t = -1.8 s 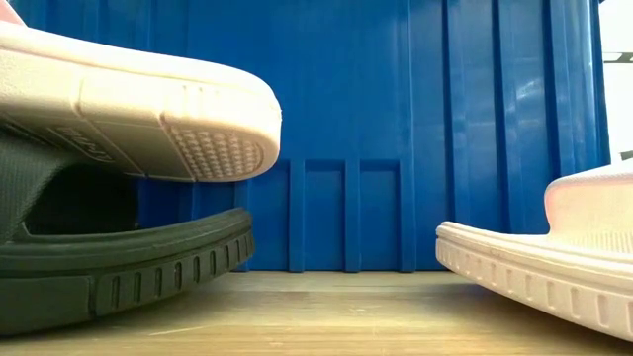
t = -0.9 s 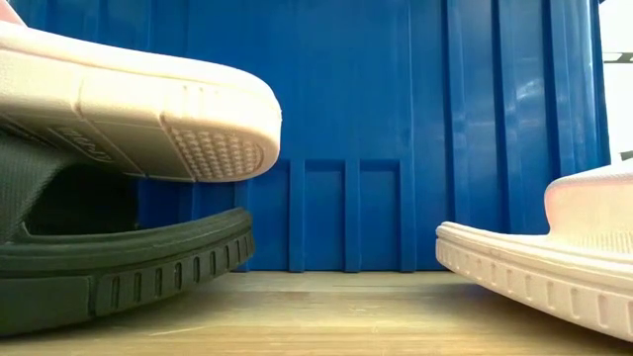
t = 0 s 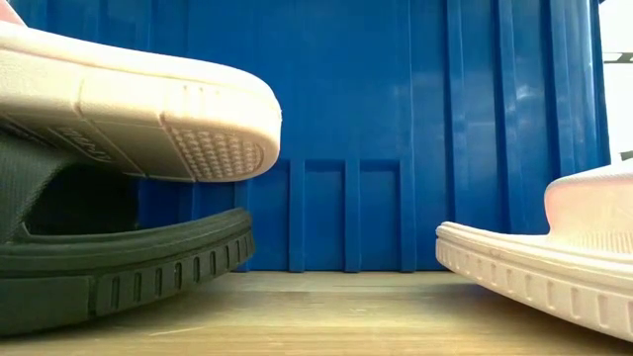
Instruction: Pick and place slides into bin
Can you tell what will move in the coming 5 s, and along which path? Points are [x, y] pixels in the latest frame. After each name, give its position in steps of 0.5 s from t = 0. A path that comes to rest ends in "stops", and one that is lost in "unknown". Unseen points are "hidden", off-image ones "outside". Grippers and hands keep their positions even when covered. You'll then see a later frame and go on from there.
blue plastic bin: [311, 133] [311, 133] [311, 133] [311, 133] [311, 133] [311, 133] [311, 133] [311, 133] [311, 133] [348, 133] [357, 133]

